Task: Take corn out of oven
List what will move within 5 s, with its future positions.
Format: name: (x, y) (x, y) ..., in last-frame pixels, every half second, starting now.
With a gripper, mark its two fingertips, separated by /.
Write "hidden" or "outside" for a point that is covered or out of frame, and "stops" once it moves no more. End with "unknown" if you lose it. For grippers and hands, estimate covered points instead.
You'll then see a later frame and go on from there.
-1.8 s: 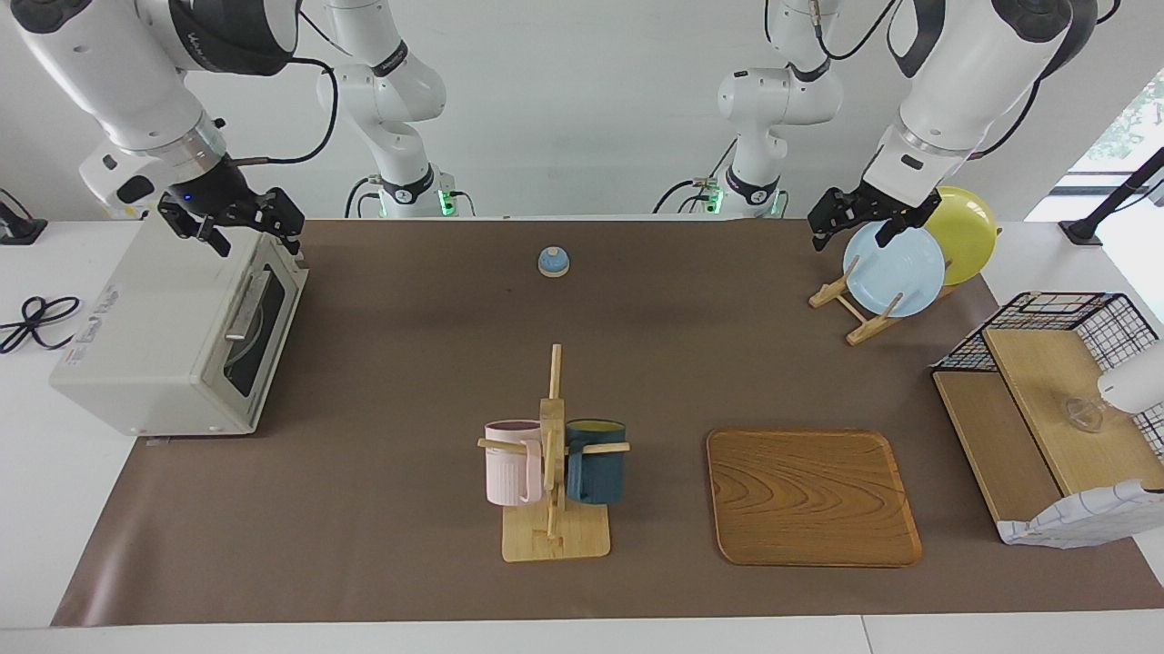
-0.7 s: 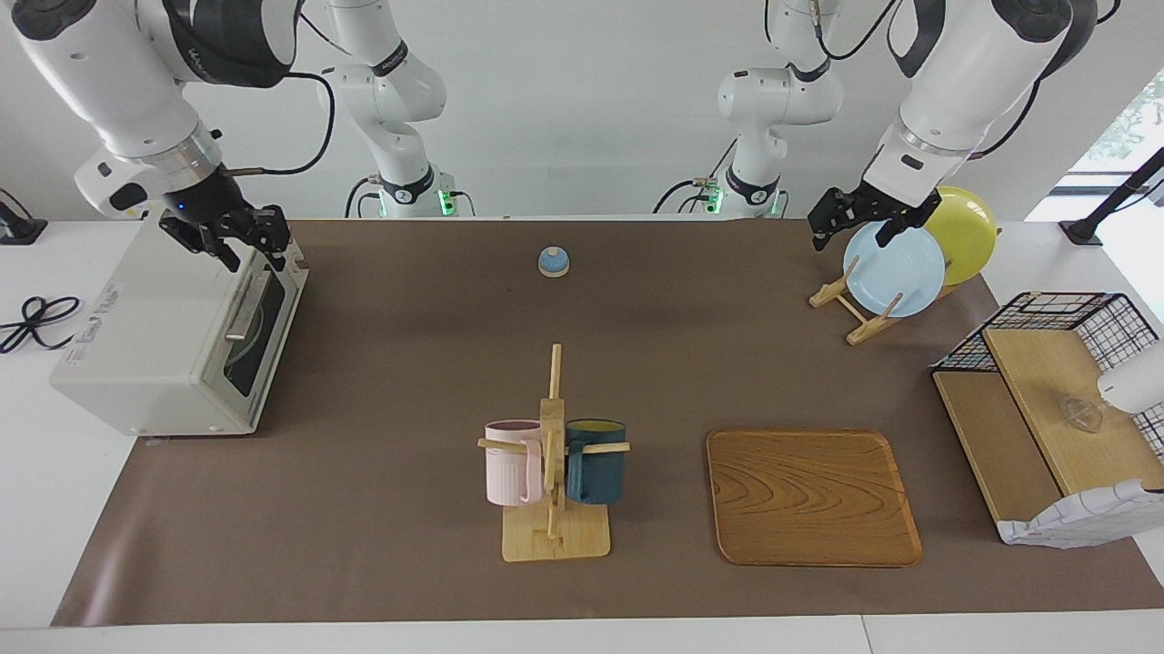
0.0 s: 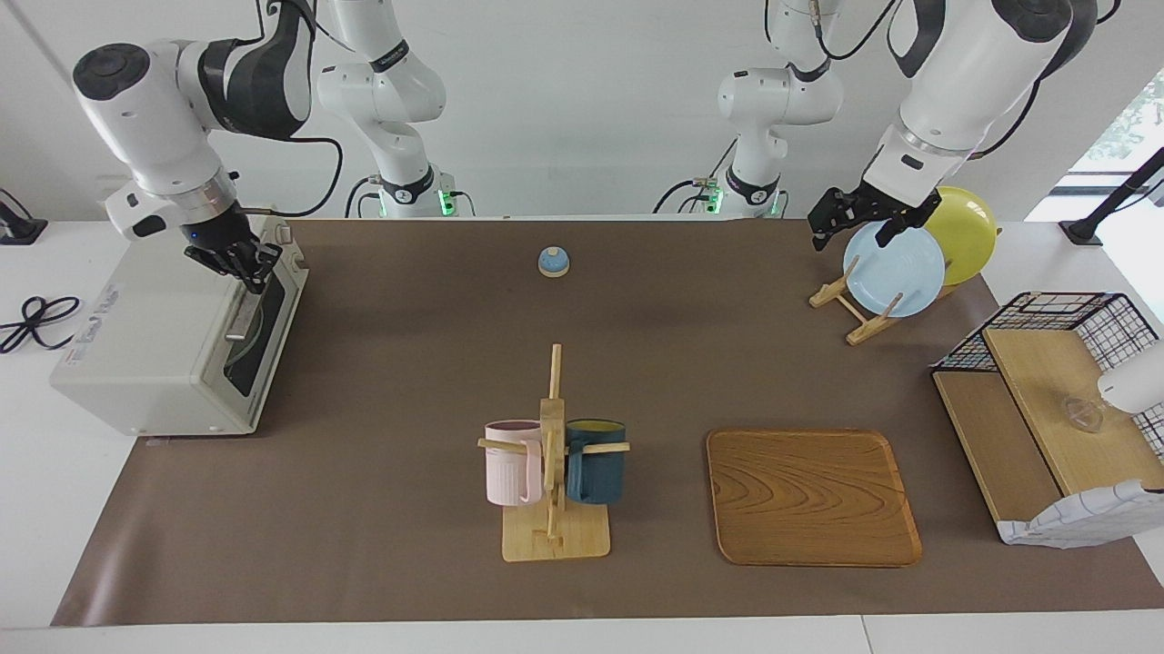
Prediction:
toaster oven door: (260, 334) (260, 334) (260, 334) (270, 337) (282, 341) (306, 350) (317, 356) stops
pale green plate: hidden hidden hidden hidden (226, 332) (241, 332) (252, 332) stops
yellow corn cob: hidden hidden hidden hidden (217, 329) (234, 329) (249, 329) (258, 329) (259, 329) (261, 329) (270, 324)
robot's right gripper: (256, 289)/(257, 289) (244, 289)/(244, 289) (246, 293)/(246, 293) (252, 298)/(253, 298) (303, 322)/(304, 322) (348, 363)/(348, 363) (363, 382)/(363, 382) (382, 379)/(386, 379) (326, 334)/(357, 341) (297, 335)/(326, 342) (311, 336)/(317, 338)

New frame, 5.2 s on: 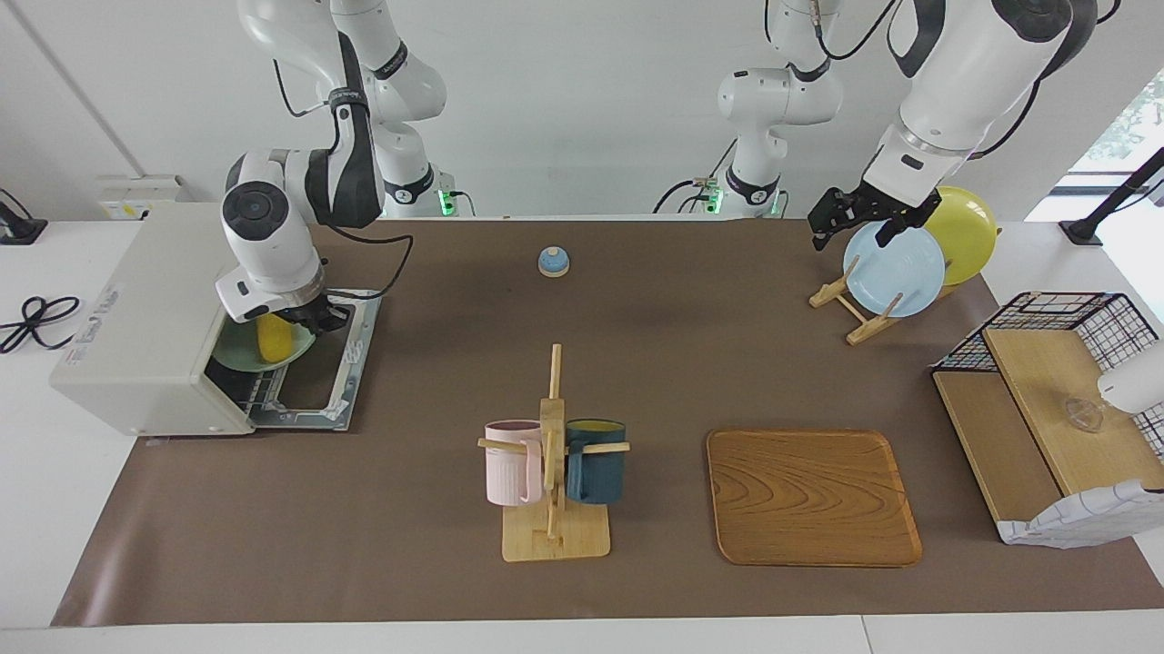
toaster oven door: (318, 358) (318, 358) (318, 358) (318, 358) (318, 358) (318, 358) (318, 358) (318, 358) (315, 356) (286, 345) (264, 336)
pale green plate: (264, 329) (338, 339) (409, 345) (520, 358) (563, 360) stops
yellow corn cob: (275, 322) (325, 332) (391, 334) (508, 352) (555, 356) stops
robot's left gripper: (823, 245)/(881, 240) (822, 245)/(881, 240) (822, 245)/(881, 240) (822, 245)/(881, 240) (823, 243)/(881, 239) (821, 242)/(879, 238) (713, 266)/(768, 262) (589, 314)/(640, 315) (526, 337)/(575, 338) (527, 351)/(574, 352) (538, 356)/(573, 357)
robot's right gripper: (316, 332)/(317, 332) (378, 336)/(380, 336) (533, 361)/(534, 361) (605, 365)/(606, 365) (592, 367)/(619, 376) (485, 354)/(492, 357) (395, 368)/(395, 368) (374, 361)/(374, 361) (367, 361)/(367, 361) (308, 315)/(309, 315) (258, 291)/(258, 291)

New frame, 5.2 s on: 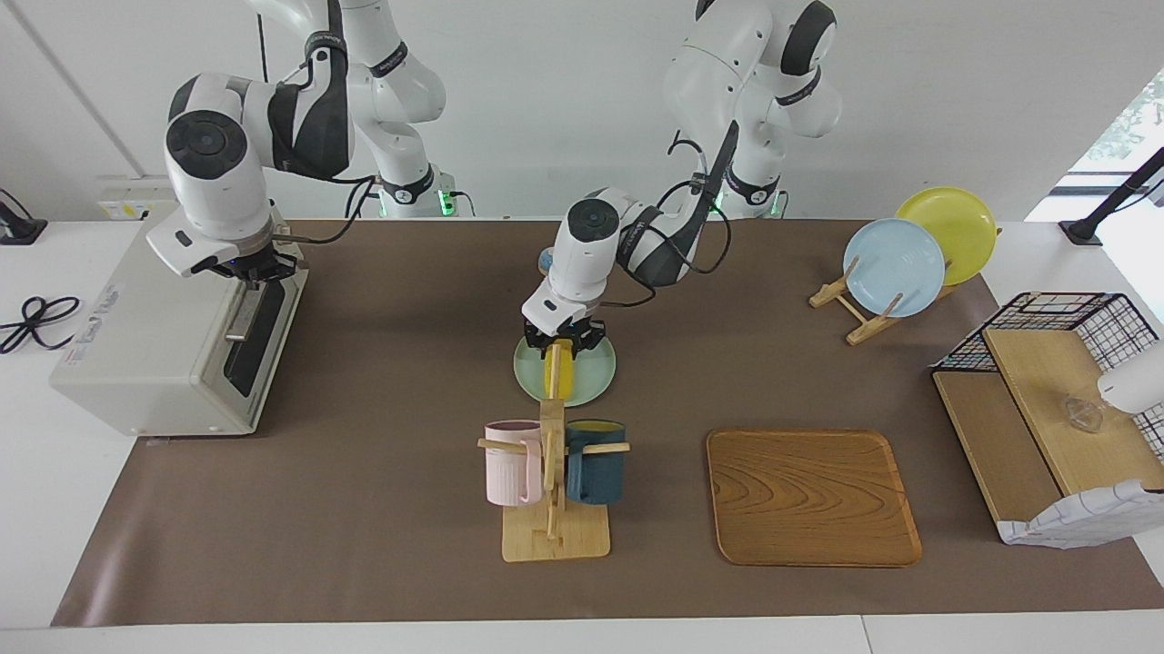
yellow corn cob: (558, 358) (637, 369) (768, 403) (820, 457) (822, 494) stops
robot's left gripper: (543, 357)/(569, 357) (601, 361)/(630, 359) (776, 403)/(807, 401) (802, 481)/(831, 478) (804, 491)/(833, 488) (800, 487)/(852, 485) (832, 404)/(890, 403) (855, 269)/(915, 265) (834, 238)/(891, 232) stops
robot's right gripper: (253, 284)/(253, 284) (272, 261)/(285, 262) (241, 251)/(303, 253) (253, 259)/(318, 260) (255, 249)/(320, 250) (237, 252)/(303, 255) stops

